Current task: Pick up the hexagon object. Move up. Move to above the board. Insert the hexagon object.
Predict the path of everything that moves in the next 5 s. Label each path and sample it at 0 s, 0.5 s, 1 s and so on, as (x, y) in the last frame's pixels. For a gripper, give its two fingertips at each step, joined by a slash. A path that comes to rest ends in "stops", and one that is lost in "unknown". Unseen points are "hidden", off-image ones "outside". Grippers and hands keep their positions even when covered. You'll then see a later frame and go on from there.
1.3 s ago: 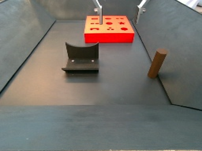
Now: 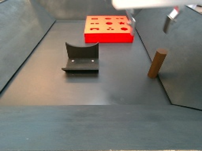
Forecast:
brown hexagonal peg: (157, 63) (157, 63) (157, 63) (158, 63) (160, 59) (161, 56) (163, 52) (167, 34) (173, 17) (174, 6) (174, 2)
gripper: (135, 35)/(163, 33) (151, 52)/(178, 50) (149, 61)/(174, 60) (154, 59)/(166, 58) (154, 59)/(165, 59) (154, 57)/(165, 57) (158, 45)/(170, 45) (162, 27)/(175, 28) (171, 2)/(185, 4) outside outside

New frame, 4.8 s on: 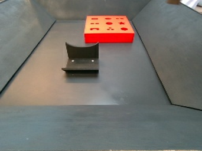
brown hexagonal peg: (174, 2) hidden hidden hidden hidden (122, 3) (130, 9) (129, 11) (125, 15) (126, 18) (127, 21)
gripper: outside outside outside outside outside outside outside (125, 3)/(134, 3) (121, 10)/(129, 10) (121, 13)/(129, 13) (123, 18)/(131, 18)

